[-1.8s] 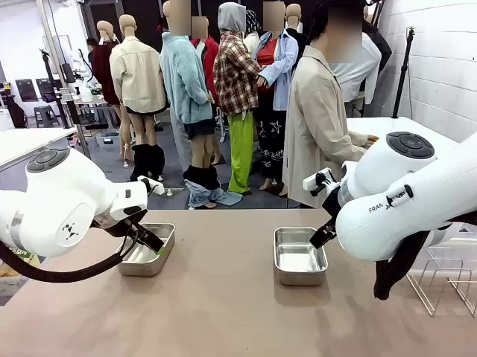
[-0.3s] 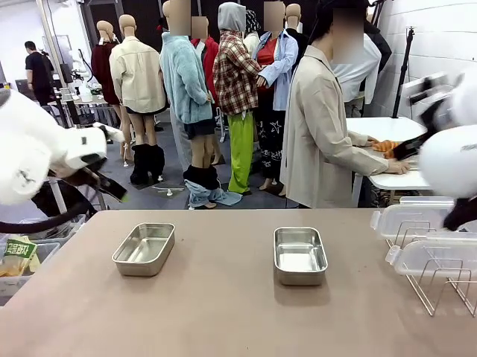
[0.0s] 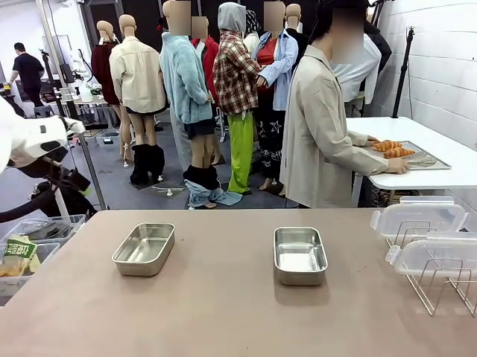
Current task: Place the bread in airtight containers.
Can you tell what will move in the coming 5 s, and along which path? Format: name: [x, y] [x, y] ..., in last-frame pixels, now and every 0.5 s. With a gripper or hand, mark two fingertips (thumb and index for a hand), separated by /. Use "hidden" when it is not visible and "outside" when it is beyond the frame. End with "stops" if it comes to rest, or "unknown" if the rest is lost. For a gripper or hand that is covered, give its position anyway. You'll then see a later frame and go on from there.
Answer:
perforated metal tray: [402, 156] [402, 156] [399, 155] [384, 151] [373, 148] [356, 152] [308, 162] [270, 173] [253, 184] [256, 190] [246, 191]
croissant: [399, 152] [399, 152] [396, 152] [378, 146] [368, 143] [348, 146] [299, 158] [263, 170] [247, 180] [248, 186] [238, 187]
croissant: [386, 146] [386, 146] [385, 145] [372, 140] [374, 137] [364, 143] [323, 155] [291, 169] [279, 181] [283, 187] [273, 187]
metal tongs: [416, 161] [416, 161] [412, 160] [390, 156] [369, 151] [336, 152] [279, 158] [237, 167] [216, 176] [215, 182] [205, 184]
hand on the left: [406, 163]/[409, 169] [406, 163]/[409, 169] [402, 161]/[404, 168] [380, 157]/[379, 163] [357, 153]/[352, 158] [321, 152]/[313, 158] [261, 158]/[255, 163] [224, 164]/[218, 168] [207, 172]/[200, 174] [203, 180]/[195, 182] [193, 183]/[184, 186]
hand on the right: [374, 142]/[380, 141] [374, 141]/[379, 141] [372, 141]/[377, 140] [362, 135]/[368, 135] [367, 131]/[373, 131] [366, 136]/[373, 138] [335, 151]/[343, 153] [313, 168]/[320, 171] [306, 181]/[315, 185] [311, 185]/[320, 190] [300, 185]/[309, 188]

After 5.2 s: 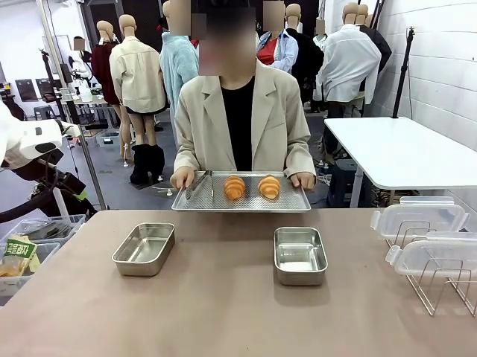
perforated metal tray: [241, 191] [241, 192] [255, 188] [263, 186] [266, 183] [266, 181] stops
croissant: [234, 187] [234, 188] [248, 184] [255, 181] [258, 179] stops
croissant: [269, 187] [268, 188] [282, 184] [289, 182] [292, 179] [292, 178] stops
metal tongs: [201, 184] [201, 184] [215, 181] [224, 178] [227, 175] stops
hand on the left: [189, 184]/[180, 187] [189, 184]/[180, 187] [203, 180]/[194, 183] [211, 177]/[201, 180] [214, 174]/[204, 177] [214, 173]/[204, 176] [213, 172]/[204, 175] [213, 171]/[204, 174] [215, 169]/[205, 173] [219, 166]/[207, 171] [235, 161]/[215, 165]
hand on the right: [296, 184]/[305, 187] [295, 184]/[304, 187] [310, 182]/[319, 186] [316, 180]/[325, 184] [320, 178]/[328, 182] outside outside outside outside outside outside
robot's left gripper: [82, 197]/[56, 187] [82, 197]/[56, 187] [101, 197]/[76, 187] [143, 202]/[118, 194] [133, 219]/[106, 216] [136, 225]/[110, 225] [141, 235]/[114, 237] [146, 244]/[120, 245] [147, 251]/[123, 251] [143, 253]/[131, 253] [138, 253]/[137, 253]
robot's right gripper: outside outside outside [395, 140]/[359, 150] [380, 194]/[345, 203] [380, 201]/[346, 209] [349, 230]/[317, 240] [344, 244]/[313, 253] [336, 254]/[306, 260] [329, 257]/[313, 259] [321, 258]/[319, 258]

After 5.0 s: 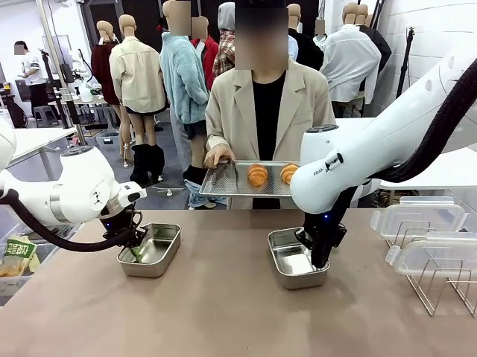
stainless steel container: [150, 251] [151, 251] [151, 251] [155, 232] [160, 214] stops
stainless steel container: [298, 258] [298, 257] [298, 257] [304, 233] [310, 208] stops
perforated metal tray: [265, 179] [263, 181] [262, 182] [262, 183] [262, 184] [263, 186] [262, 186] [262, 186] [263, 185] [260, 186] [257, 186]
croissant: [256, 176] [255, 178] [254, 179] [255, 180] [255, 181] [257, 183] [253, 179] [198, 164] [171, 197] [171, 202] [171, 203]
metal tongs: [226, 172] [224, 173] [225, 164] [238, 167] [251, 170] [250, 170] [243, 167] [198, 155] [176, 175] [174, 180] [173, 181]
hand on the left: [235, 161]/[215, 165] [236, 172]/[218, 173] [236, 159]/[217, 162] [245, 160]/[230, 164] [254, 160]/[243, 167] [249, 159]/[238, 169] [241, 157]/[230, 166] [206, 151]/[186, 158] [188, 167]/[168, 170] stops
robot's left gripper: [138, 253]/[137, 253] [138, 253]/[137, 253] [138, 253]/[138, 253] [141, 250]/[140, 250] [146, 218]/[145, 218] stops
robot's right gripper: [321, 258]/[319, 258] [321, 257]/[320, 257] [321, 257]/[319, 257] [323, 251]/[321, 252] [334, 213]/[332, 213] stops

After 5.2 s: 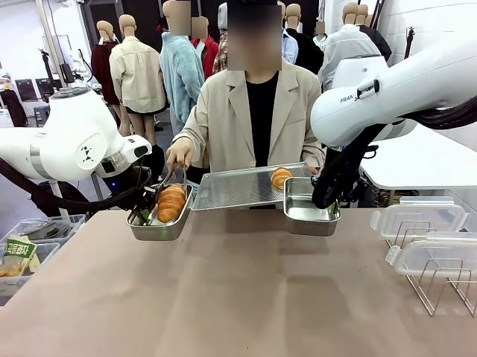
stainless steel container: [161, 212] [161, 212] [161, 212] [160, 215] [158, 219] [156, 224] [154, 233] [152, 246] [150, 259] stops
croissant: [171, 204] [171, 210] [171, 213] [169, 215] [167, 220] [166, 224] [164, 233] [162, 246] [160, 258] stops
metal tongs: [172, 181] [195, 160] [219, 155] [227, 162] [233, 165] [239, 168] [243, 172] [245, 176] [247, 181] stops
hand on the left: [189, 165]/[170, 171] [200, 154]/[190, 162] [212, 159]/[209, 170] [218, 166]/[217, 177] [223, 166]/[222, 178] [228, 167]/[227, 178] [231, 168]/[230, 179] [233, 170]/[231, 181] [235, 171]/[233, 182] stops
robot's left gripper: [146, 216]/[146, 217] [146, 217]/[146, 217] [146, 217]/[146, 217] [146, 217]/[146, 217] [146, 217]/[146, 217] [145, 220]/[144, 220] [136, 246]/[135, 247] [136, 261]/[135, 261] [135, 263]/[135, 263] [137, 262]/[128, 263] [139, 235]/[116, 235]

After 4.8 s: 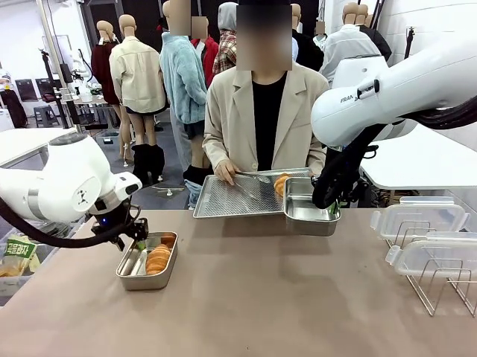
perforated metal tray: [258, 193] [257, 193] [258, 194] [259, 196] [261, 193] [265, 193] [266, 193] [264, 192] [252, 190] [241, 193] [241, 193]
croissant: [285, 186] [284, 186] [285, 186] [286, 187] [293, 178] [295, 180] [299, 201] [300, 207] stops
metal tongs: [247, 184] [247, 183] [256, 179] [265, 176] [272, 169] [273, 168] [279, 169] [266, 159] [250, 176] [239, 184] [239, 184]
hand on the left: [236, 173]/[233, 184] [238, 173]/[235, 184] [246, 168]/[242, 179] [253, 163]/[249, 174] [257, 161]/[253, 172] [259, 159]/[254, 171] [264, 154]/[255, 165] [247, 159]/[240, 166] [231, 171]/[228, 180] [221, 177]/[218, 188] [221, 178]/[218, 189]
hand on the right: [312, 176]/[319, 180] [312, 176]/[318, 180] [312, 175]/[318, 180] [312, 175]/[318, 179] [313, 173]/[319, 178] [314, 172]/[320, 177] [314, 172]/[320, 177] [314, 172]/[320, 177] [305, 175]/[313, 180] [294, 177]/[303, 181] [294, 177]/[303, 181]
robot's left gripper: [142, 247]/[124, 248] [119, 216]/[88, 216] [74, 199]/[41, 199] stops

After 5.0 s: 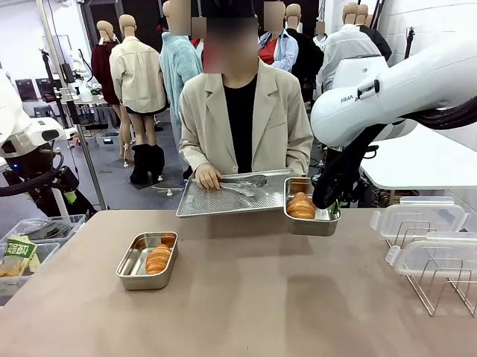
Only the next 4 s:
stainless steel container: [312, 207] [312, 209] [308, 227] [305, 244] [304, 251] stops
perforated metal tray: [241, 193] [247, 190] [253, 190] [258, 189] [261, 186] [263, 182] [265, 178] [275, 171] [317, 157]
croissant: [300, 208] [300, 210] [298, 228] [296, 246] [295, 252] stops
metal tongs: [239, 184] [244, 181] [249, 181] [254, 181] [256, 179] [255, 174] [254, 170] [262, 164] [304, 152]
hand on the left: [221, 178]/[218, 189] [217, 172]/[209, 179] [216, 176]/[208, 181] [215, 179]/[206, 184] [215, 179]/[206, 183] [216, 177]/[208, 181] [217, 174]/[210, 179] [229, 171]/[222, 176] [281, 164]/[274, 170]
hand on the right: [294, 177]/[303, 181] [303, 178]/[311, 182] outside outside outside outside outside [306, 155]/[313, 158] [322, 137]/[329, 138]
robot's right gripper: [336, 212]/[334, 212] [336, 215]/[334, 215] [332, 241]/[330, 241] [328, 254]/[327, 254] [325, 253]/[323, 253] [335, 247]/[316, 246] [352, 216]/[318, 219] [390, 190]/[361, 205] [408, 178]/[393, 196]

